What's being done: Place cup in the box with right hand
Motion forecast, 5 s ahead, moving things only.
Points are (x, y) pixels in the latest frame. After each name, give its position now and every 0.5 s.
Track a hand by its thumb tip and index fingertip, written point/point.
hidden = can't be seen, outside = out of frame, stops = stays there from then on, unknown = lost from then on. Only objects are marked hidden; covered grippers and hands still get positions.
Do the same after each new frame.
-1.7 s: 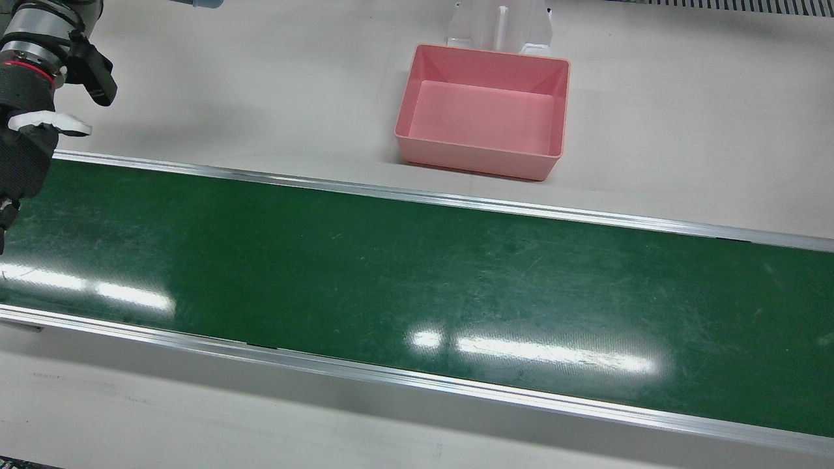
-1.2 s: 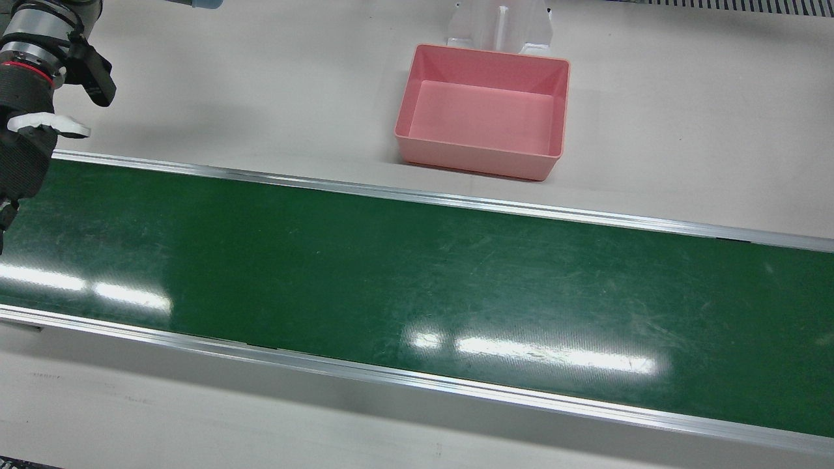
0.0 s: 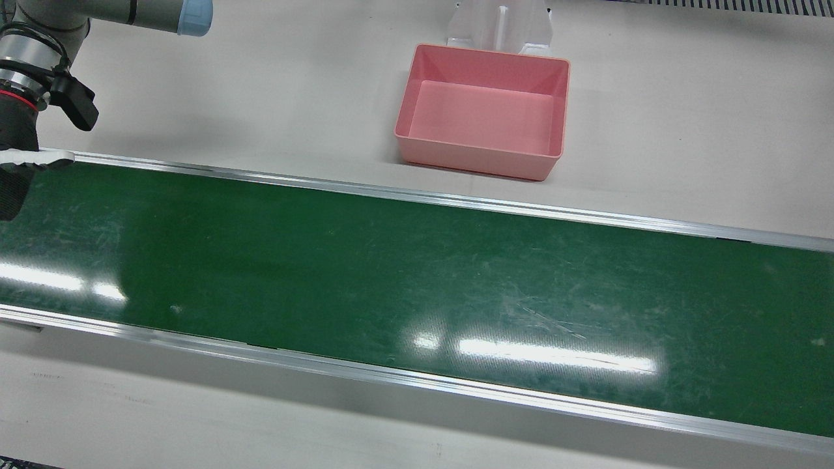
blue plastic cup: hidden hidden hidden (833, 344) (805, 340) (749, 332) (690, 323) (631, 315) (573, 307) (517, 299) (461, 291)
five-fingered robot hand: (72, 156)/(0, 287) (81, 174)/(0, 296) (94, 188)/(5, 304) (113, 190)/(26, 311) (123, 192)/(37, 314) (124, 194)/(39, 314) (129, 196)/(48, 315) (135, 197)/(56, 315) (142, 199)/(67, 316) (151, 200)/(79, 316) (159, 201)/(91, 316)

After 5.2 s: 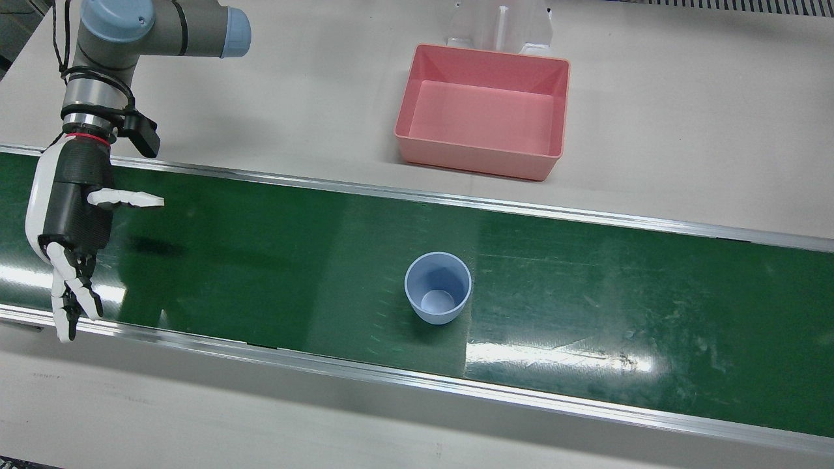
blue plastic cup: (438, 288) (385, 281) (332, 274) (281, 267) (234, 260) (188, 254) (161, 243) (139, 231) (199, 192) (322, 132) (446, 72)
five-fingered robot hand: (163, 202)/(96, 317) (171, 203)/(105, 317) (179, 205)/(114, 318) (187, 207)/(122, 318) (192, 211)/(130, 317) (198, 214)/(138, 315) (192, 214)/(141, 303) (182, 212)/(143, 288) (239, 174)/(217, 244) (348, 109)/(349, 178) (457, 43)/(481, 113)

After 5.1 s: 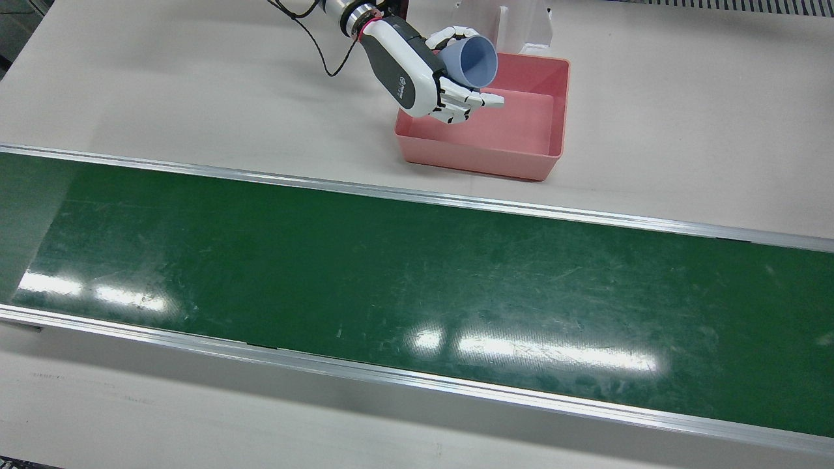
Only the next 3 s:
blue plastic cup: (467, 63) (479, 88) (491, 113) (493, 126) stops
five-fingered robot hand: (476, 33)/(503, 102) (477, 22)/(504, 107) (478, 12)/(504, 112) (446, 4)/(478, 106) (383, 2)/(423, 92) (269, 55)/(263, 150) (154, 108)/(103, 208)

